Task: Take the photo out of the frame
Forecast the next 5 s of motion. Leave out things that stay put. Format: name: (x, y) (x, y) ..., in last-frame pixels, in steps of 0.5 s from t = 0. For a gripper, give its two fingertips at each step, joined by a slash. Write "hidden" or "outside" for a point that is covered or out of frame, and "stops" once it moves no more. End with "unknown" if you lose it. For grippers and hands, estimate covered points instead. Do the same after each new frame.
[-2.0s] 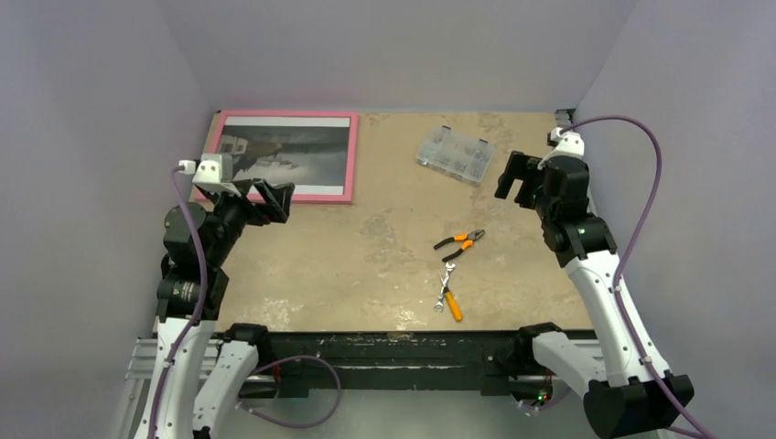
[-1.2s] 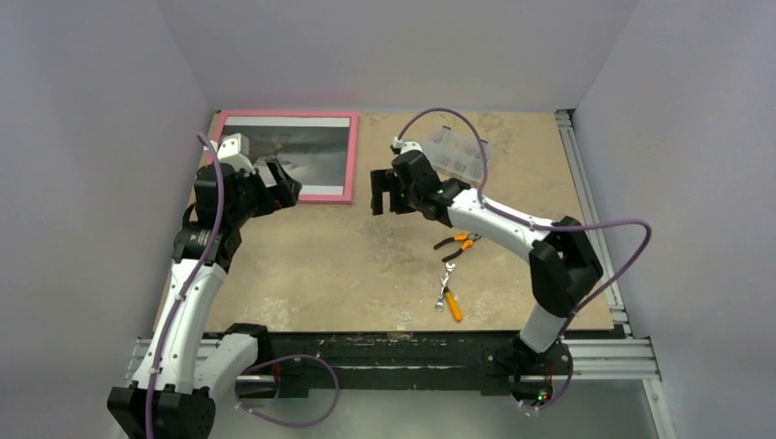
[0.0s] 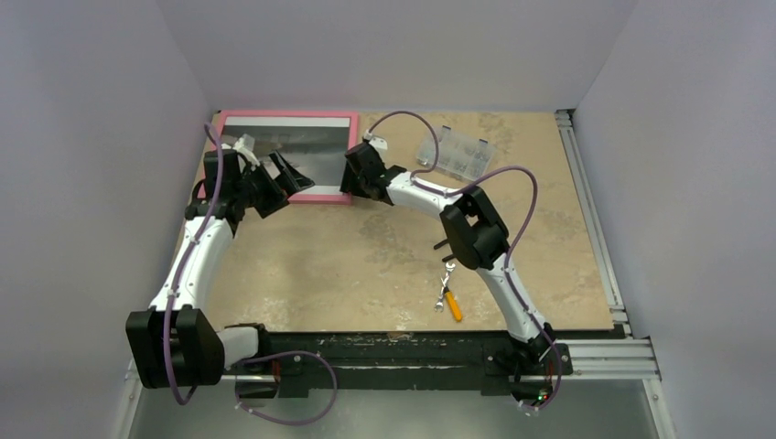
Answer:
pink picture frame: (283, 155) (283, 155) (290, 168) (294, 181) (292, 187) stops
robot's left gripper: (289, 201)/(312, 183) (291, 205)/(312, 184) (295, 252)/(311, 226) (303, 259)/(311, 230) (305, 254)/(309, 231) (294, 253)/(305, 226) (295, 262)/(308, 234) (299, 265)/(312, 238) (306, 263)/(314, 237) (307, 251)/(311, 236) (305, 244)/(307, 236)
robot's right gripper: (344, 187)/(361, 191) (346, 191)/(357, 193) (356, 203)/(361, 204) (359, 227)/(364, 229) (347, 220)/(349, 221) (353, 232)/(367, 235) (349, 235)/(365, 238) (351, 236)/(355, 236) (348, 238)/(353, 239) (345, 238)/(350, 240) (339, 236)/(353, 239)

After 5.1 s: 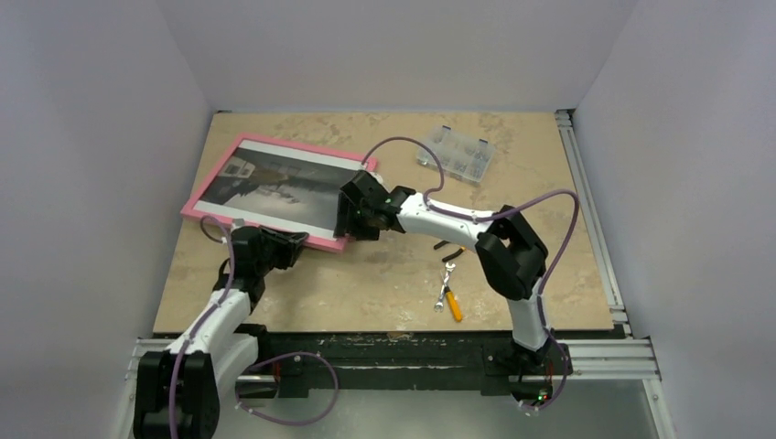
pink picture frame: (286, 188) (280, 192) (280, 198) (280, 204) (279, 205) (291, 183) (320, 156) (342, 170) (356, 196) (340, 215) (308, 228)
robot's left gripper: (303, 242)/(305, 235) (290, 244)/(294, 236) (284, 249)/(289, 241) (279, 253)/(284, 244) (273, 250)/(281, 237) (217, 227)/(243, 204) (230, 234)/(257, 214) (263, 236)/(287, 220) (304, 260)/(327, 246) (309, 281)/(331, 267) (315, 271)/(337, 260)
robot's right gripper: (336, 235)/(356, 237) (352, 241)/(383, 218) (356, 253)/(377, 218) (315, 271)/(326, 239) (315, 251)/(317, 244) (323, 234)/(328, 225) (360, 173)/(367, 171) (385, 197)/(392, 198) (416, 242)/(421, 244) (404, 242)/(409, 243) (381, 227)/(386, 228)

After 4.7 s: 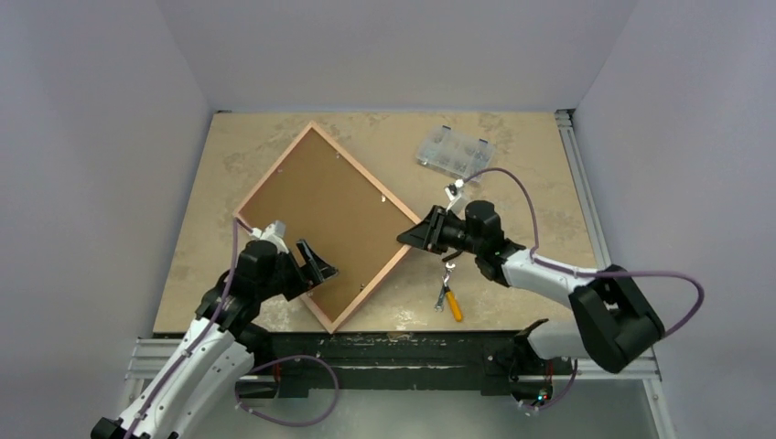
pink picture frame: (325, 222) (296, 233) (285, 240) (277, 247) stops
orange-handled screwdriver: (451, 300) (451, 300) (451, 300) (451, 300) (451, 300) (451, 300) (451, 300) (451, 300) (452, 298) (440, 289) (408, 268)
robot's left gripper: (315, 283)/(336, 271) (316, 266)/(338, 256) (323, 270)/(345, 261) (328, 269)/(350, 261) (323, 261)/(348, 252) (322, 208)/(350, 206) (350, 196)/(377, 200) (350, 202)/(377, 210) (351, 203)/(378, 211) (356, 204)/(382, 211) (376, 231)/(394, 220)
robot's right gripper: (399, 240)/(403, 242) (375, 225)/(382, 226) (366, 218)/(373, 218) (355, 219)/(361, 219) (354, 213)/(371, 205) (408, 206)/(438, 199) (452, 288)/(477, 291) (448, 302)/(463, 302) (449, 303)/(455, 303) (443, 290)/(449, 290) (404, 267)/(409, 266)

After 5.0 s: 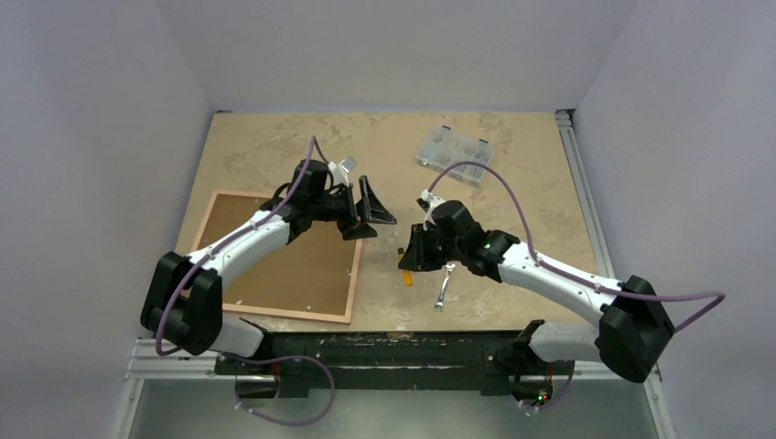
orange-handled screwdriver: (405, 267) (399, 263) (392, 259) (362, 253) (365, 255) (360, 253) (360, 253) (364, 250) hidden hidden hidden
robot's left gripper: (378, 233)/(395, 221) (388, 235)/(396, 226) (391, 236)/(392, 235) (353, 246)/(354, 245) (347, 249)/(347, 248) (347, 245)/(347, 244) (347, 245)/(347, 243) (342, 268)/(339, 234) (295, 286)/(318, 264) (307, 302)/(326, 288) (306, 310)/(324, 294)
robot's right gripper: (401, 265)/(406, 265) (389, 258)/(394, 257) (379, 258)/(401, 252) (362, 259)/(383, 251) (348, 249)/(371, 243) (346, 256)/(360, 252) (347, 251)/(358, 248) (351, 248)/(356, 247) (365, 250)/(370, 248) (357, 260)/(360, 255) (356, 262)/(357, 257)

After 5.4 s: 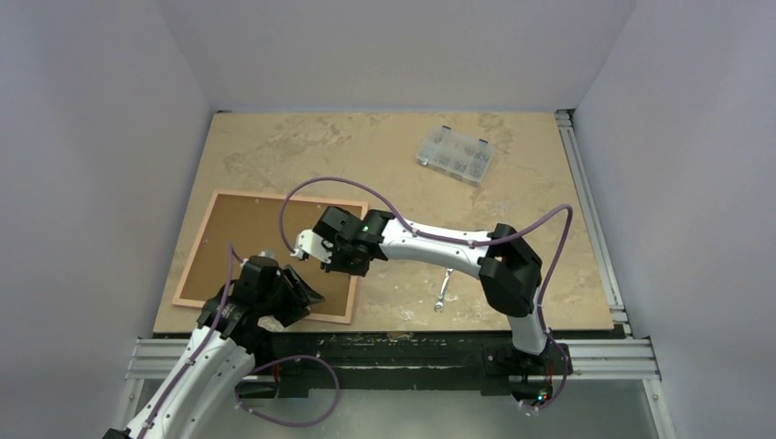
pink picture frame: (276, 252) (276, 252) (276, 252) (276, 252) (276, 252) (291, 250) (314, 245) (319, 244) (319, 244) (314, 241) (309, 236)
robot's left gripper: (309, 311)/(322, 299) (312, 308)/(324, 296) (314, 306)/(333, 293) (338, 288)/(356, 288) (348, 293)/(359, 293) (362, 286)/(365, 286) (405, 229)/(414, 227) (336, 272)/(363, 274) (340, 290)/(363, 303) (352, 286)/(362, 292) (363, 268)/(367, 270)
robot's right gripper: (354, 272)/(355, 266) (349, 275)/(350, 269) (367, 260)/(371, 255) (421, 257)/(426, 254) (432, 266)/(438, 263) (435, 270)/(440, 267) (439, 272)/(445, 270) (433, 272)/(439, 269) (429, 267)/(434, 264) (433, 268)/(438, 265) (439, 268)/(444, 265)

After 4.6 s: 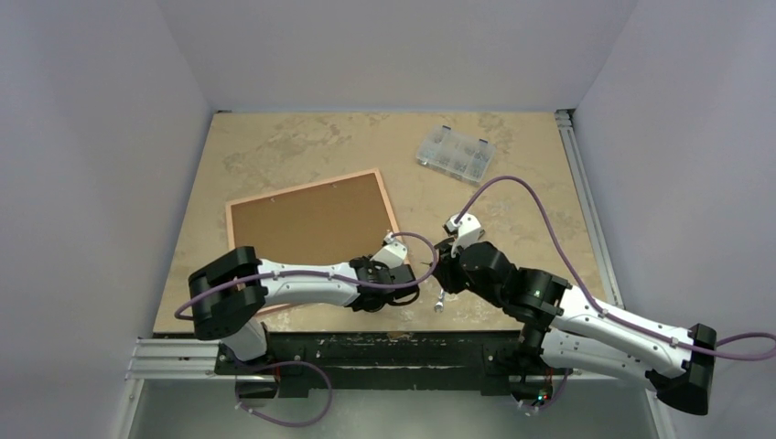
pink picture frame: (312, 240) (308, 234) (305, 233) (301, 233) (314, 237) (315, 238) (315, 238) (316, 238) (316, 238) (323, 224) (336, 221)
robot's left gripper: (358, 283)/(361, 284) (361, 265)/(377, 271) (346, 270)/(363, 277) (348, 264)/(359, 268) (373, 251)/(383, 250) (378, 236)/(391, 232) (344, 276)/(364, 280) (331, 291)/(348, 296) (338, 295)/(345, 297) (356, 274)/(363, 275) (373, 269)/(390, 270)
robot's right gripper: (433, 268)/(438, 265) (441, 268)/(446, 266) (440, 268)/(445, 266) (439, 268)/(445, 266) (441, 261)/(447, 259) (427, 228)/(432, 226) (411, 227)/(416, 225) (414, 229)/(419, 226) (416, 224)/(421, 221) (410, 196)/(414, 193) (413, 195)/(417, 192)

